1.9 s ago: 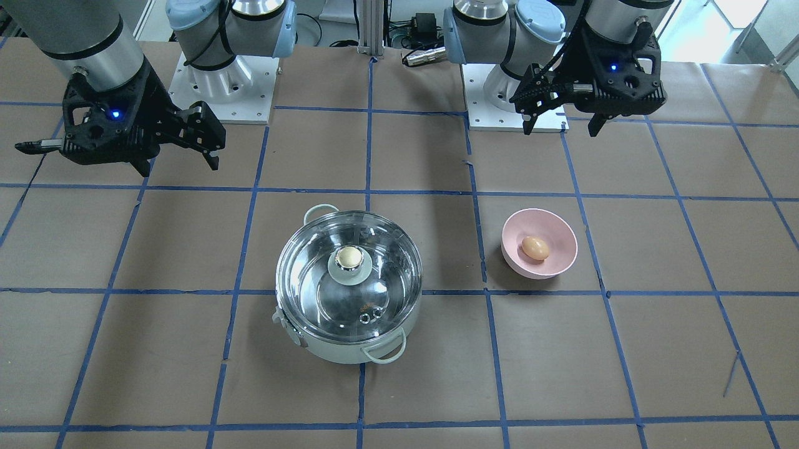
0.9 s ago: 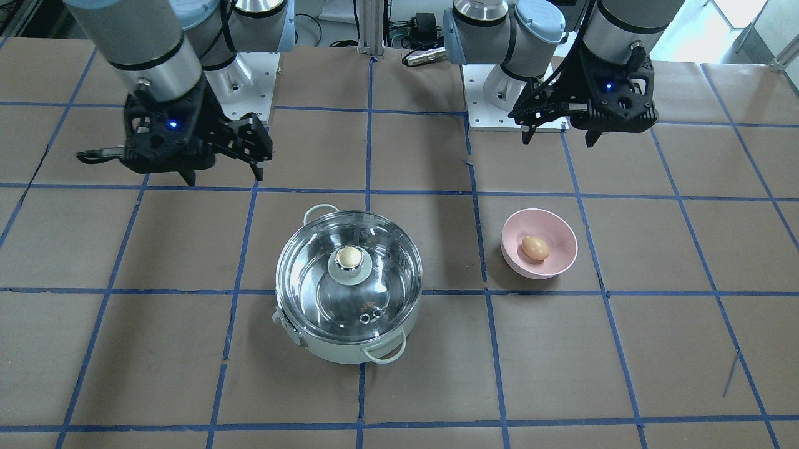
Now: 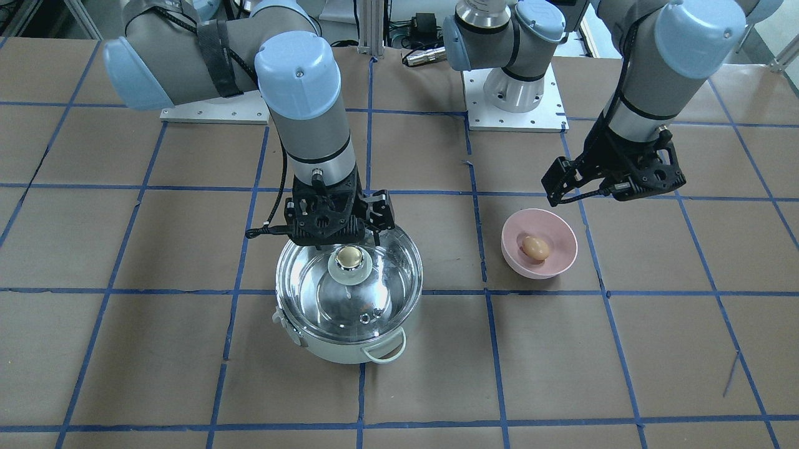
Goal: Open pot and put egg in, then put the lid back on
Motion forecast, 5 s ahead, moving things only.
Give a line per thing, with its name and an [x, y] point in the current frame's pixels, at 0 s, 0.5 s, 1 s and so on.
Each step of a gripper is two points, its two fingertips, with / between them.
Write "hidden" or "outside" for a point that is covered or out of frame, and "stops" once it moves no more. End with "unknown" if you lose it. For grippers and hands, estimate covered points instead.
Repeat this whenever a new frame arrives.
glass pot lid: [350, 274] [350, 274] [350, 274] [305, 269] [260, 264] [209, 254] [154, 241] stops
robot's left gripper: [600, 193]/[552, 202] [578, 211]/[541, 232] [564, 217]/[536, 243] [556, 234]/[532, 260] [552, 235]/[530, 262] [546, 232]/[523, 259] [544, 232]/[522, 259] [544, 233]/[521, 259] [546, 236]/[519, 259] [544, 240]/[518, 261] [538, 245]/[521, 259]
robot's right gripper: [373, 244]/[319, 247] [375, 258]/[326, 261] [365, 262]/[334, 265] [358, 260]/[327, 263] [294, 249]/[260, 252] [203, 233]/[167, 237] [155, 221]/[118, 226] [161, 219]/[125, 225] [162, 219]/[126, 225] [161, 220]/[125, 225] [156, 219]/[119, 224]

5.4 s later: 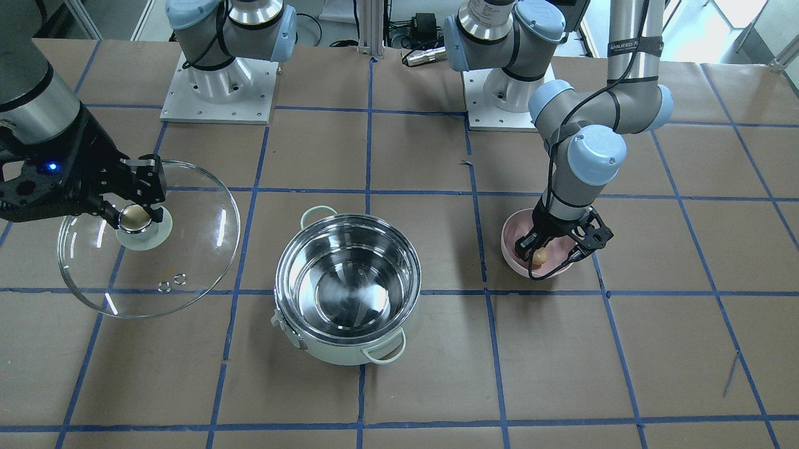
glass pot lid: [150, 238] [147, 235] [145, 232] [146, 232] [148, 232] [147, 232] [142, 233] [136, 233] [165, 238] [235, 249] [300, 259]
brown egg: [539, 257] [549, 251] [558, 246] [512, 248] [464, 249] [427, 256] [408, 270] [389, 284] [381, 291] [387, 290] [392, 289]
robot's left gripper: [537, 248]/[523, 259] [546, 251]/[531, 262] [554, 242]/[538, 254] [543, 240]/[523, 250] [489, 241]/[466, 247] [426, 256]/[399, 257] [410, 264]/[384, 264] [412, 268]/[380, 267] [430, 259]/[378, 256] [508, 201]/[448, 198] [560, 129]/[497, 128]
robot's right gripper: [157, 219]/[120, 224] [156, 218]/[120, 223] [154, 213]/[117, 218] [155, 210]/[118, 215] [156, 212]/[119, 217] [156, 212]/[119, 217] [153, 213]/[116, 218] [139, 213]/[102, 219] [143, 213]/[106, 219] [222, 212]/[187, 216] [318, 243]/[285, 247]

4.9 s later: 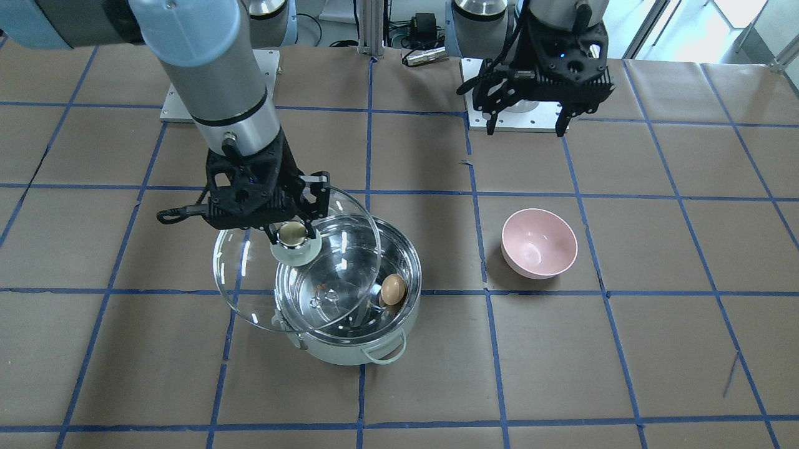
glass pot lid: [297, 258] [321, 265] [345, 271] [352, 273] [351, 272] [349, 275] stops
robot's left gripper: [554, 136]/[491, 134] [583, 116]/[518, 117] [610, 111]/[546, 113] stops
robot's right gripper: [309, 237]/[276, 241] [355, 264]/[323, 269] [368, 257]/[338, 263] [366, 256]/[337, 262] [365, 254]/[335, 260] [362, 258]/[333, 265] [362, 260]/[332, 267] [362, 263]/[330, 271] [365, 263]/[326, 272] [337, 273]/[292, 281] [254, 241]/[189, 242]

